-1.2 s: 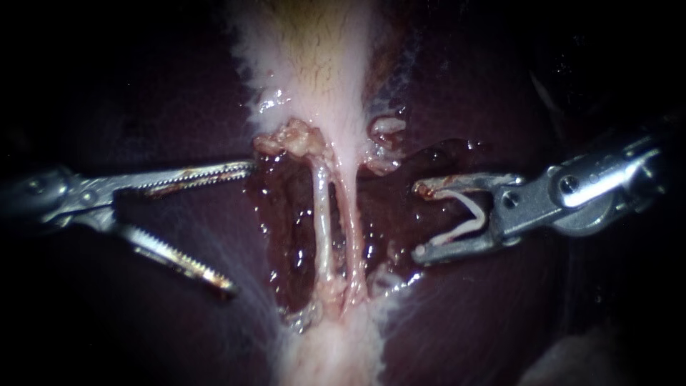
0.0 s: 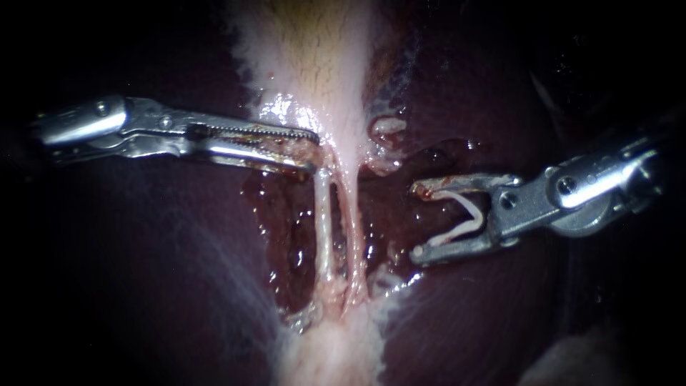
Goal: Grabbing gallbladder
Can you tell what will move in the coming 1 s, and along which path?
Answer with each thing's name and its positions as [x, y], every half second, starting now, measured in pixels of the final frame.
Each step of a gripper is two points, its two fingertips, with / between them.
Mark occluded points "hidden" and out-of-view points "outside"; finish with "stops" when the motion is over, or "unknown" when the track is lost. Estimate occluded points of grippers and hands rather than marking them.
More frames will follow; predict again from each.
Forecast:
pale yellow gallbladder: [312, 71] [302, 69] [289, 66]
left gripper: [318, 138]/[311, 172] [290, 135]/[285, 155] [258, 122]/[254, 135]

